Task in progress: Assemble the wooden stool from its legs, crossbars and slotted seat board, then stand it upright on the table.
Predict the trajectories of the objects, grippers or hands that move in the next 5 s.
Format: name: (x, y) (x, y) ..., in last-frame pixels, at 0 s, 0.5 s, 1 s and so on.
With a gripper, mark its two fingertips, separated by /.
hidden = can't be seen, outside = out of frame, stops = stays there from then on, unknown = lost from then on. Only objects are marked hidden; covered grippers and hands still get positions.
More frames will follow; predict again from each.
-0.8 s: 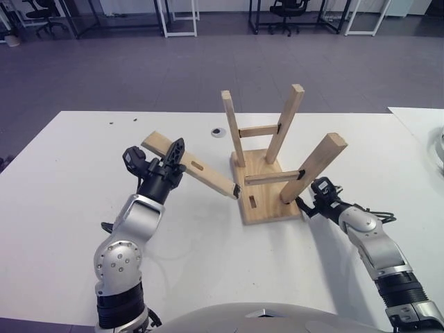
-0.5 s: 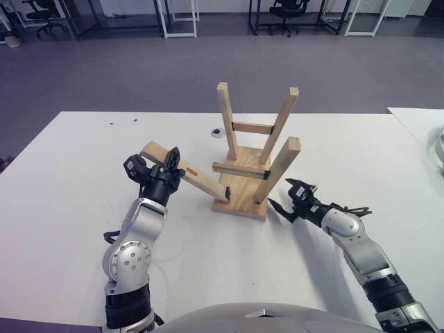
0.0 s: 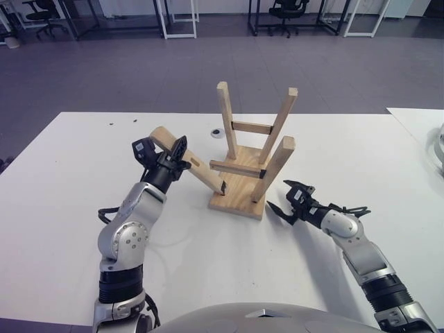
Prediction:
wooden stool leg: (189, 161) (198, 160) (207, 159) (215, 166) (223, 174) (225, 176) (224, 176) (224, 176) (238, 182) (262, 190) (286, 199)
wooden stool with slotted seat: (251, 157) (253, 159) (254, 160) (258, 164) (263, 169) (263, 171) (263, 171) (262, 170) (258, 172) (250, 177) (243, 181)
left gripper: (185, 136)/(175, 145) (202, 141)/(189, 146) (218, 146)/(203, 148) (228, 119)/(209, 119) (237, 92)/(215, 91) (234, 78)/(212, 72) (237, 118)/(220, 105) (212, 85)/(194, 74) (192, 89)/(174, 80) (185, 139)/(168, 130) (178, 188)/(162, 179)
right gripper: (266, 200)/(283, 181) (267, 196)/(284, 175) (268, 191)/(286, 169) (292, 144)/(314, 128) (316, 97)/(343, 87) (308, 95)/(330, 87) (296, 121)/(315, 114) (318, 116)/(328, 115) (325, 131)/(334, 129) (313, 166)/(327, 157) (301, 200)/(321, 186)

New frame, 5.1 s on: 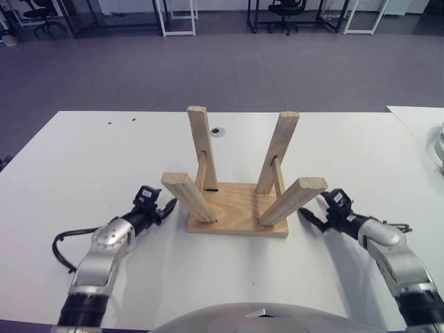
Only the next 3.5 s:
wooden stool leg: (291, 201) (287, 184) (278, 162) (276, 157) (280, 133) (283, 114) hidden hidden
wooden stool with slotted seat: (241, 182) (239, 175) (240, 181) (240, 182) (243, 166) (246, 160) (249, 189) (247, 189)
left gripper: (177, 198)/(161, 189) (185, 210)/(167, 202) (181, 197)/(164, 186) (169, 231)/(161, 211) (180, 202)/(172, 186) (188, 176)/(181, 167) (181, 160)/(178, 170) (173, 139)/(179, 155)
right gripper: (299, 207)/(319, 191) (287, 222)/(305, 210) (299, 212)/(315, 193) (303, 227)/(308, 199) (303, 190)/(310, 170) (306, 161)/(313, 151) (314, 161)/(318, 169) (306, 144)/(311, 160)

